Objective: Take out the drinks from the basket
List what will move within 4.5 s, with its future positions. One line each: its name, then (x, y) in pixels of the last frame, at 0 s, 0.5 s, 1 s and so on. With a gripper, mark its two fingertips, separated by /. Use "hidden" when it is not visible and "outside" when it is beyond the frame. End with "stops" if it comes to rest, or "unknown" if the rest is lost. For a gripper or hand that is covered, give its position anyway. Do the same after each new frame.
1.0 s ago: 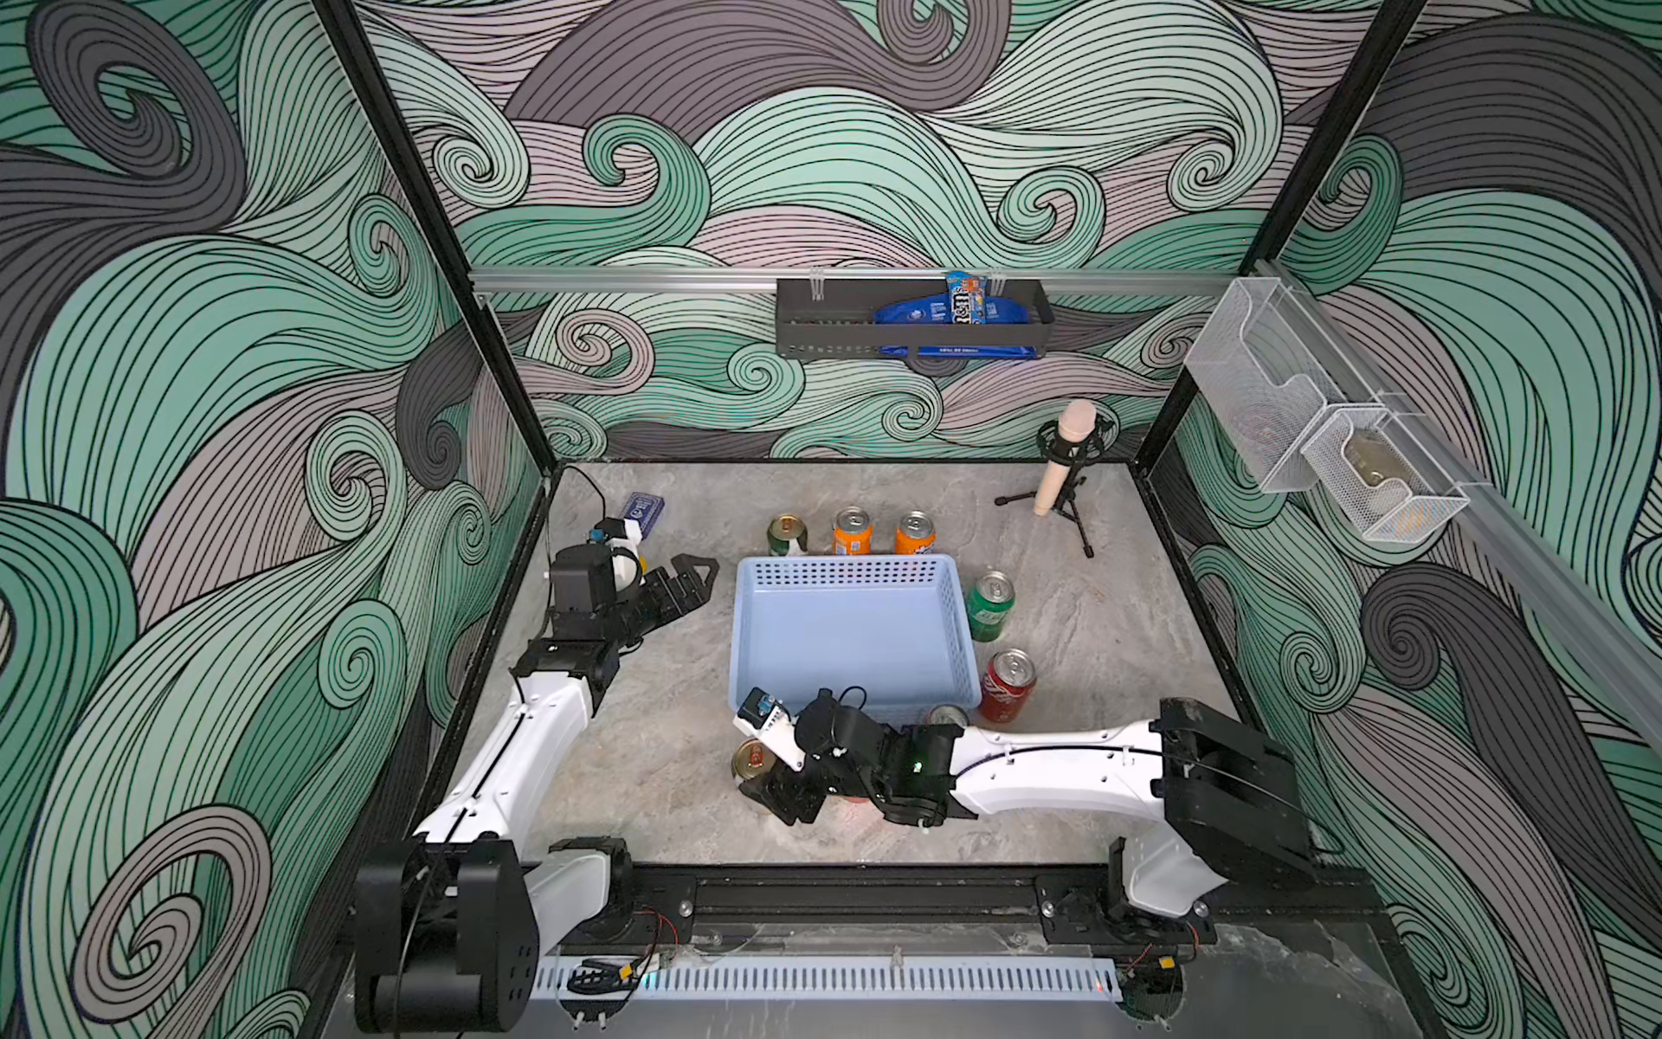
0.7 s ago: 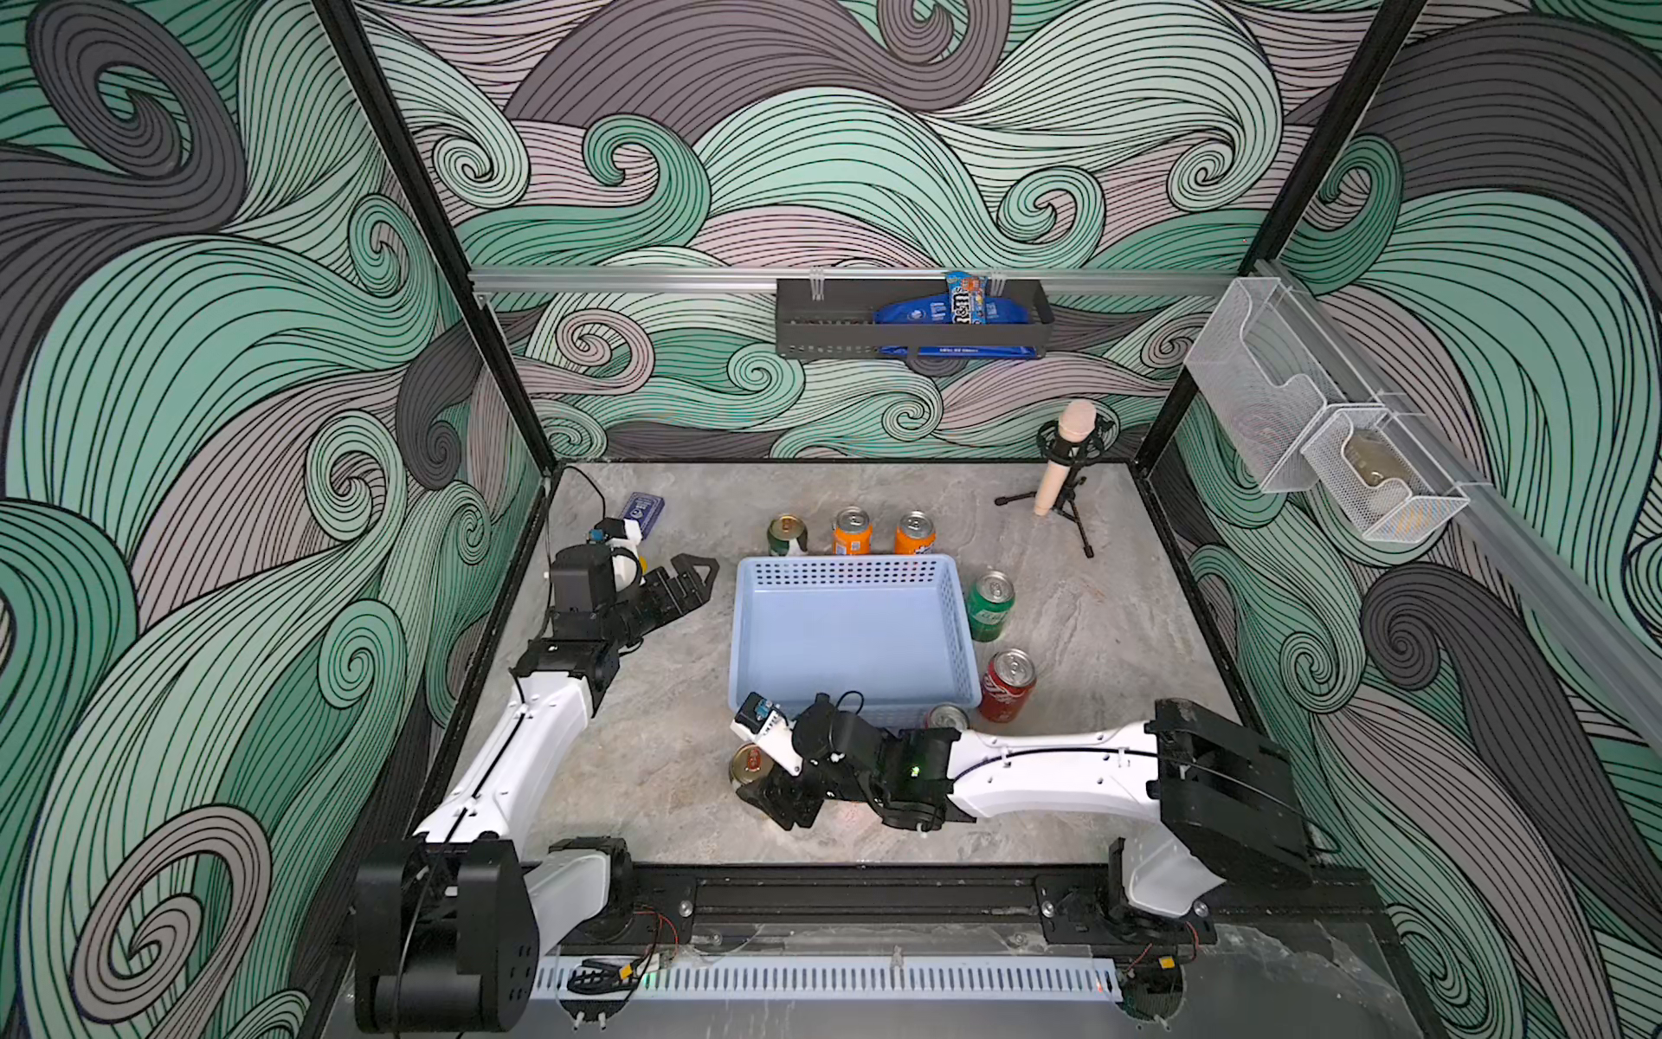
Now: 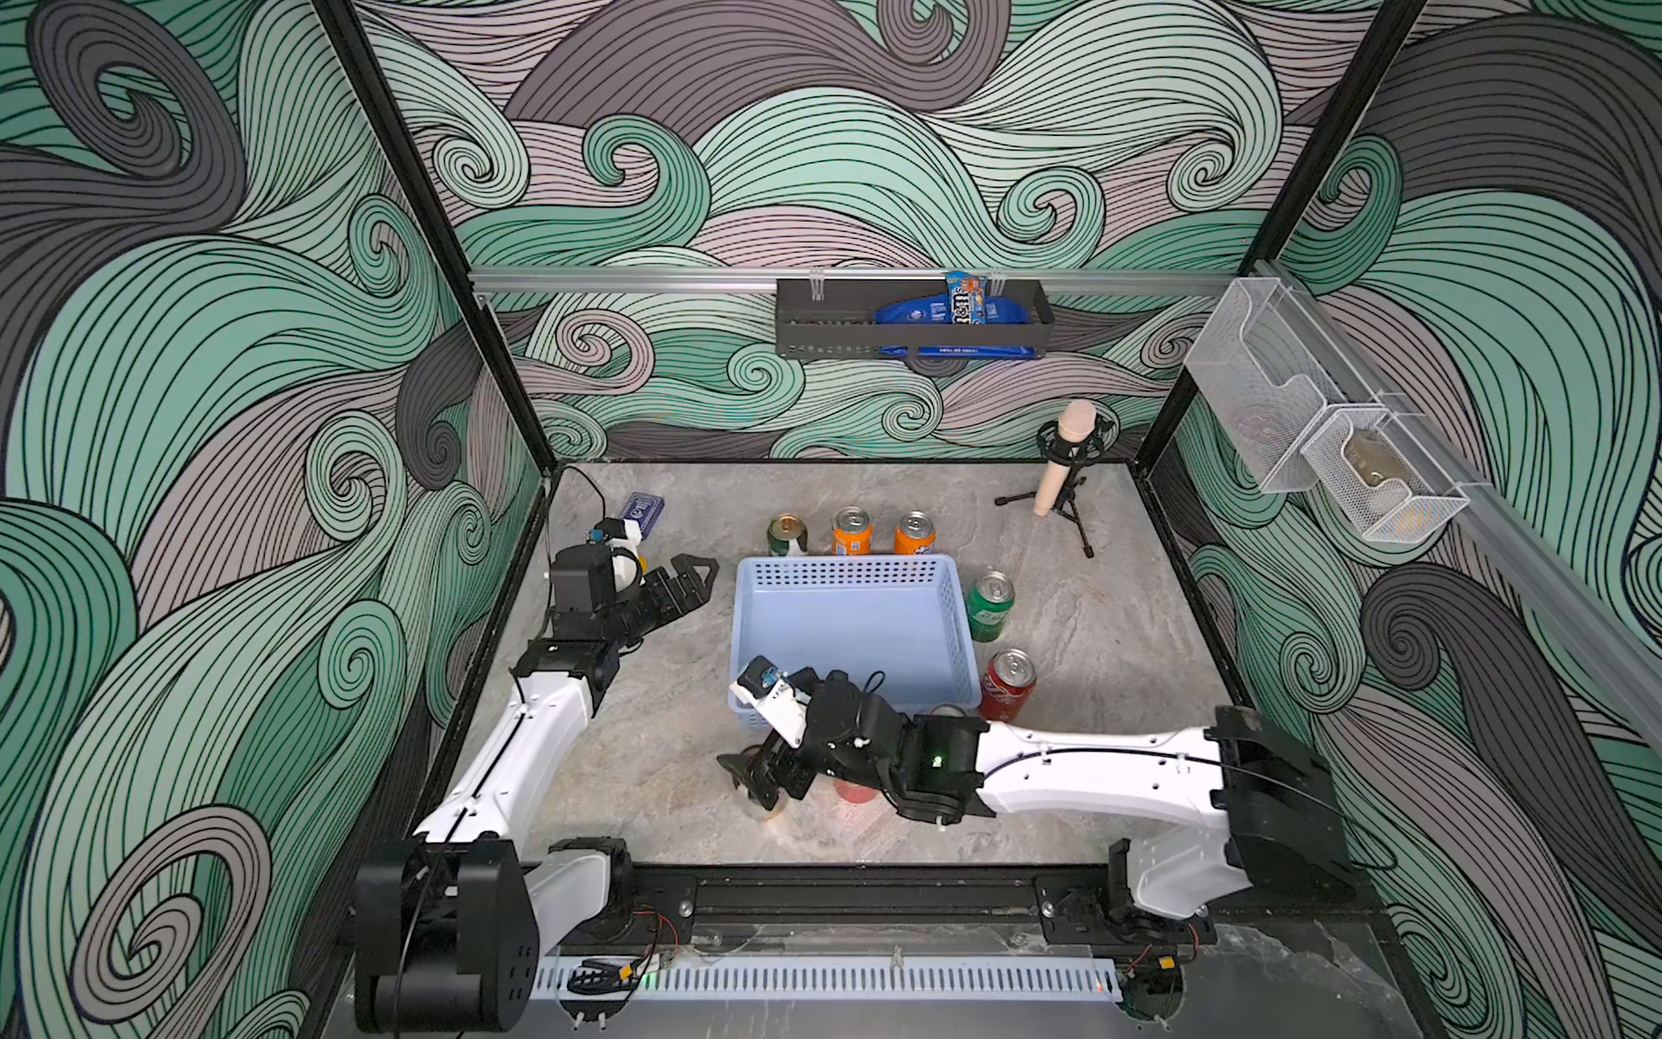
left gripper: (717, 564)/(678, 556) (688, 561)/(634, 563) (661, 580)/(595, 583) (645, 579)/(578, 592) (653, 587)/(586, 596) stops
right gripper: (719, 761)/(764, 732) (899, 557)/(960, 548) (1040, 548)/(1104, 550) (1081, 575)/(1145, 585) (1083, 584)/(1150, 596) (1077, 582)/(1146, 595) stops

